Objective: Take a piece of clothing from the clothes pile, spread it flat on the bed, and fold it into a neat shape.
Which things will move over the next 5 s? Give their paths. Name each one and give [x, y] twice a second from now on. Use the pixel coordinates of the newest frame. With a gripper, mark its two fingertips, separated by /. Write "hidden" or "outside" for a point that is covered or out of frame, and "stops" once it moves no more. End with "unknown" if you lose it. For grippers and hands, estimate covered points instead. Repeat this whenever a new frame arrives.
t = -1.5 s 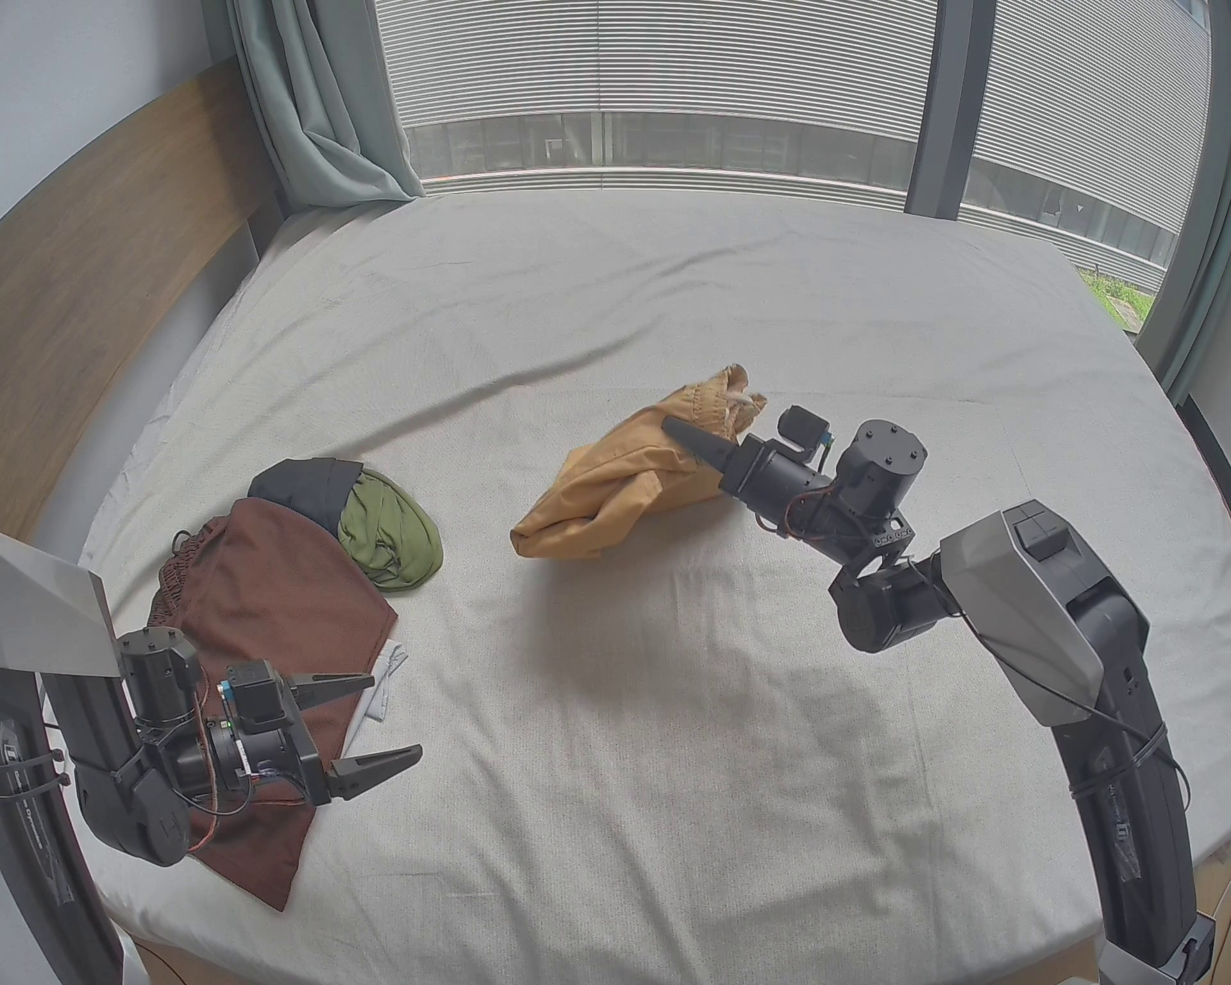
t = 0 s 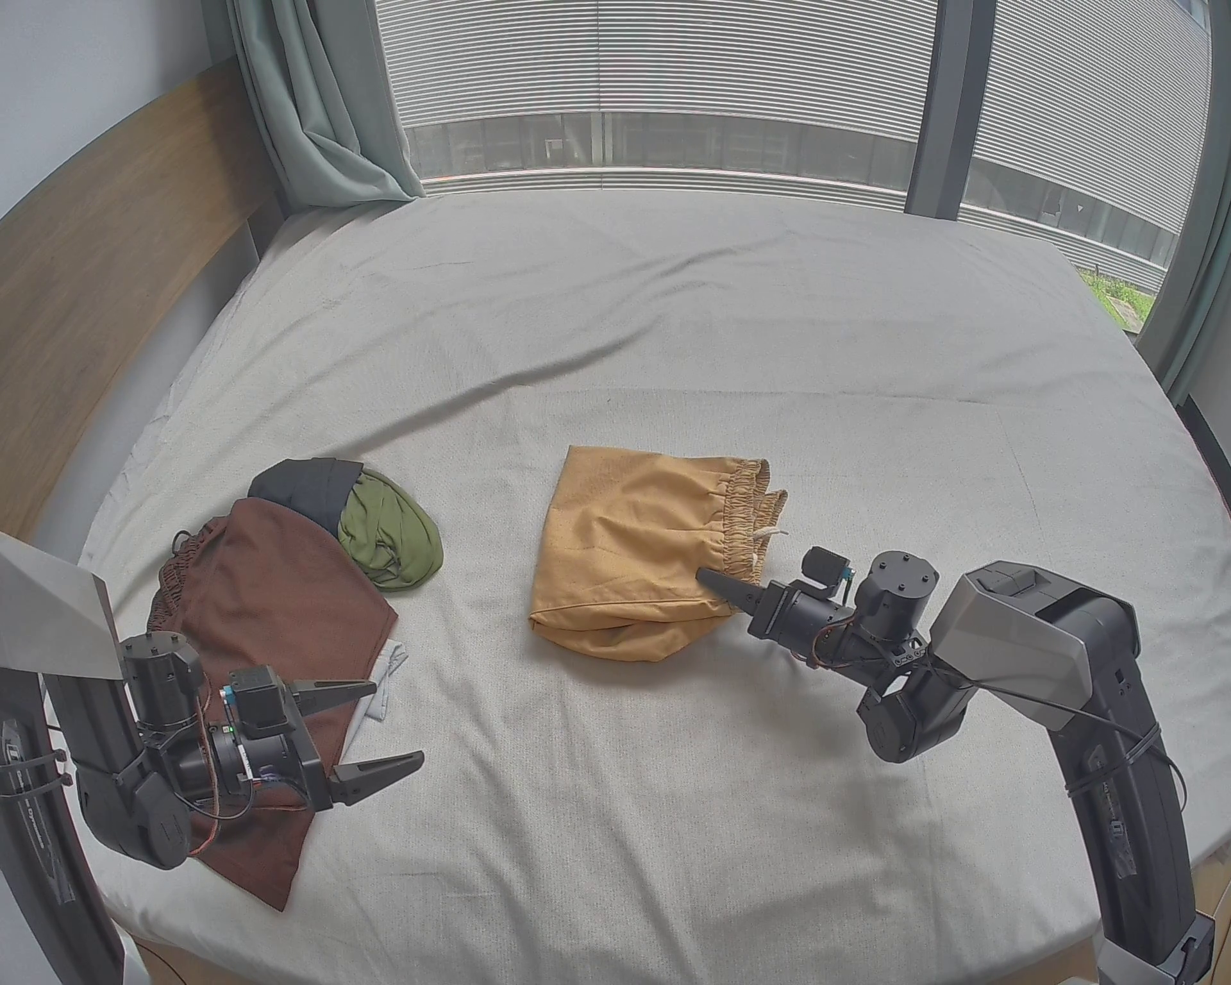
robot's left gripper: [375, 689]/[420, 757] [376, 689]/[420, 757] [374, 687]/[419, 755] [374, 685]/[418, 754] [374, 686]/[419, 754] [375, 687]/[419, 755] [378, 692]/[422, 761] [381, 698]/[425, 766] [380, 687]/[425, 759] [385, 674]/[431, 759] [411, 695]/[454, 800]
robot's right gripper: [703, 570]/[710, 571] [700, 578]/[732, 583] [704, 670]/[747, 661] [648, 682]/[697, 662] [638, 535]/[682, 528] [660, 547]/[701, 543] [673, 595]/[713, 592] [673, 606]/[714, 600] [687, 592]/[737, 568] [737, 626]/[792, 578] [811, 644]/[864, 584]

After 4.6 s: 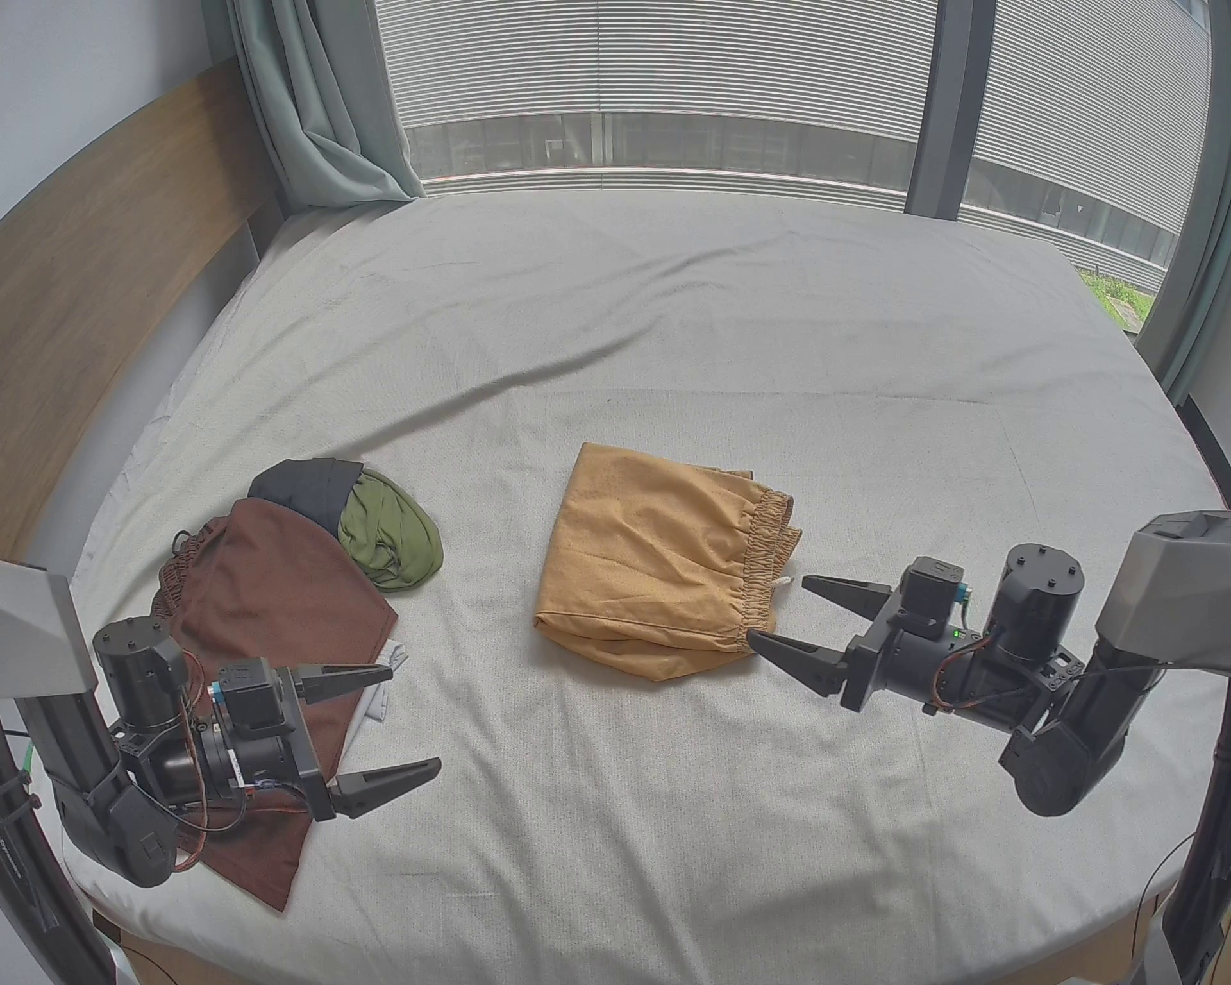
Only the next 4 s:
robot's left gripper: [390, 676]/[436, 764] [417, 701]/[460, 811] [445, 721]/[492, 864] [370, 679]/[427, 836] [314, 710]/[375, 885] [262, 831]/outside [212, 914]/outside [134, 857]/[234, 984] [58, 813]/[150, 881]
robot's right gripper: [750, 630]/[806, 579] [831, 643]/[883, 581] [967, 633]/[1012, 559] [1025, 681]/[1067, 589] [1094, 771]/[1132, 659] [1119, 900]/[1171, 781] [1142, 874]/[1203, 773] [1167, 817]/outside [1165, 819]/outside

